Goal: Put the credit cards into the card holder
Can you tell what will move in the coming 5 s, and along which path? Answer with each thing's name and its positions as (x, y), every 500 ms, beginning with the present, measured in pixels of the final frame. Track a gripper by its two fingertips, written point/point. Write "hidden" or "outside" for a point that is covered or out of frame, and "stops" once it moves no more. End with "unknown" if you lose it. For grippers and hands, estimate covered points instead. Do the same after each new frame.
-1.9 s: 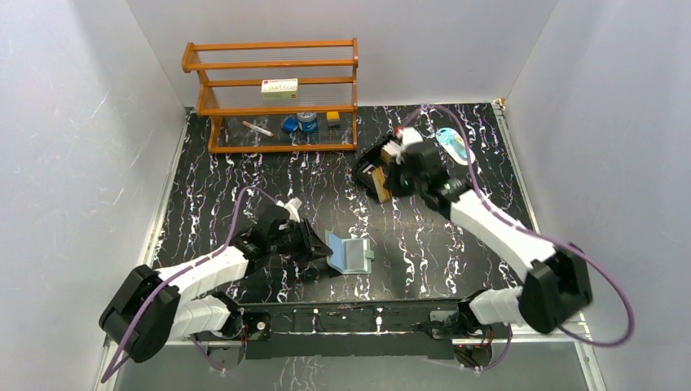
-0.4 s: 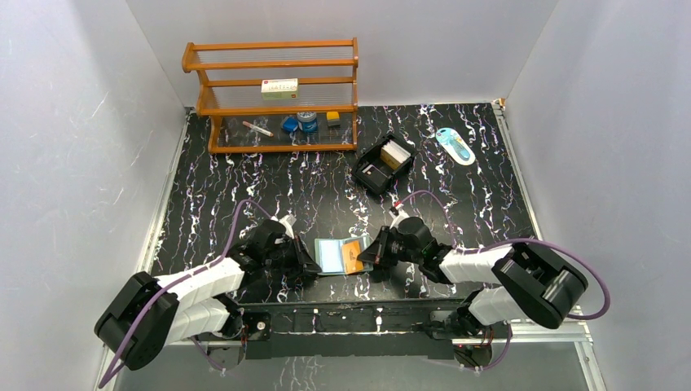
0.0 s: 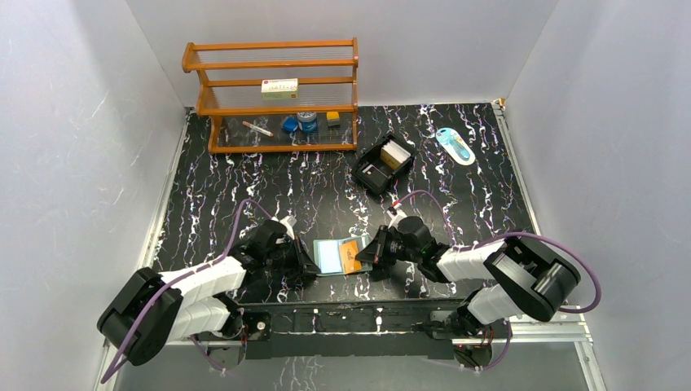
orange credit card: (350, 256) (349, 255) (348, 251) (346, 254) (343, 255) (339, 256) (334, 257) stops
robot's right gripper: (357, 256)/(357, 256) (355, 255)/(355, 255) (354, 248)/(354, 248) (353, 252)/(353, 252) (352, 254)/(352, 254) (345, 256)/(346, 256) (339, 254)/(346, 255) (336, 255)/(342, 255) (336, 258)/(340, 258) (341, 236)/(354, 234) (371, 175)/(385, 167)

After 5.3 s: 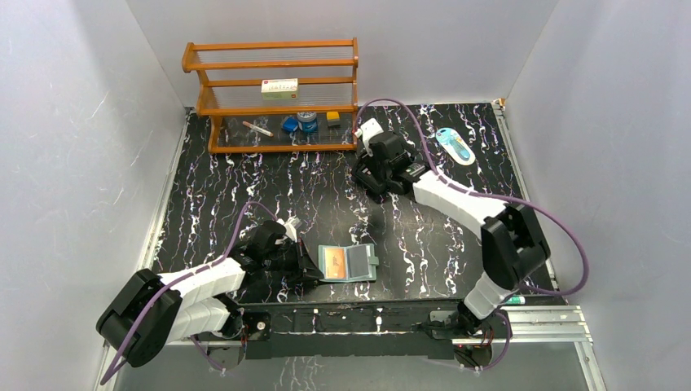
robot's left gripper: (322, 276)/(323, 275) (322, 275)/(323, 275) (322, 275)/(323, 275) (321, 276)/(323, 275) (321, 276)/(322, 276) (321, 276)/(322, 276) (321, 276)/(322, 276) (321, 276)/(323, 276) (317, 277)/(323, 274) (310, 254)/(324, 248) (328, 231)/(340, 225)
robot's right gripper: (380, 169)/(393, 160) (386, 159)/(396, 148) (388, 161)/(396, 150) (390, 155)/(396, 148) (393, 154)/(396, 151) (393, 152)/(394, 152) (395, 150)/(395, 150) (395, 149)/(395, 149) (395, 143)/(395, 143) (382, 157)/(382, 157) (362, 198)/(362, 198)

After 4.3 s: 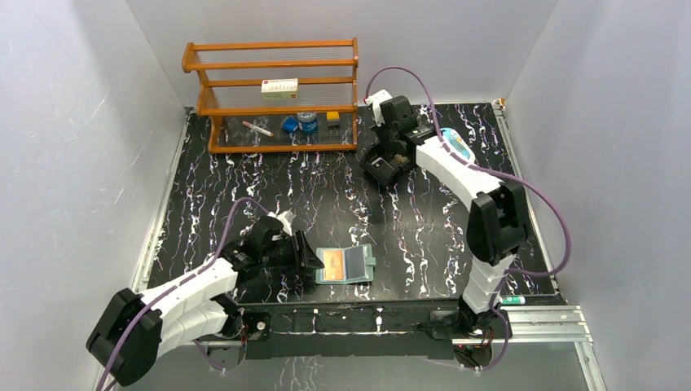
orange credit card: hidden hidden hidden (350, 213) (345, 229) (339, 253) (338, 260) stops
robot's left gripper: (312, 270)/(323, 265) (319, 242)/(331, 236) (333, 221)/(344, 215) (343, 215)/(344, 214) (341, 222)/(342, 222) (333, 251)/(334, 250) (332, 259)/(333, 259) stops
robot's right gripper: (391, 144)/(391, 144) (371, 178)/(371, 178) (360, 203)/(360, 203) (358, 212)/(358, 212) (365, 223)/(369, 225) (367, 243)/(376, 244) (365, 252)/(372, 252) (369, 257)/(375, 256) (369, 257)/(375, 256) (359, 249)/(365, 248) (359, 251)/(365, 251)

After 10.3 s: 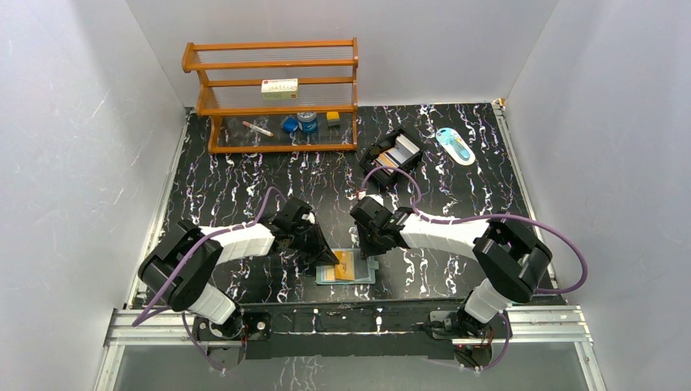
orange credit card: (344, 265) (343, 263) (341, 261) (345, 263) (347, 265) (344, 265) (341, 266) (341, 273) (340, 279) (340, 271) (340, 263)

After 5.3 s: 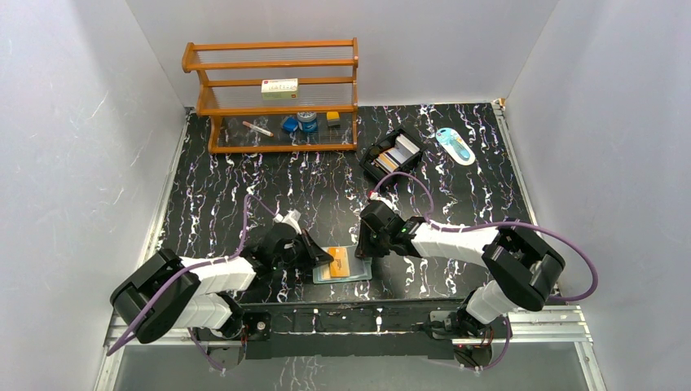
orange credit card: (339, 261) (340, 261) (339, 262) (342, 262) (351, 262) (352, 263) (353, 263) stops
robot's left gripper: (331, 257)/(332, 256) (332, 259)/(338, 256) (324, 259)/(336, 252) (331, 259)/(342, 253) (342, 261)/(352, 255) (340, 258)/(354, 253) (312, 258)/(328, 251) (318, 257)/(334, 250) (320, 256)/(335, 250) (328, 254)/(341, 246) (339, 254)/(350, 245)

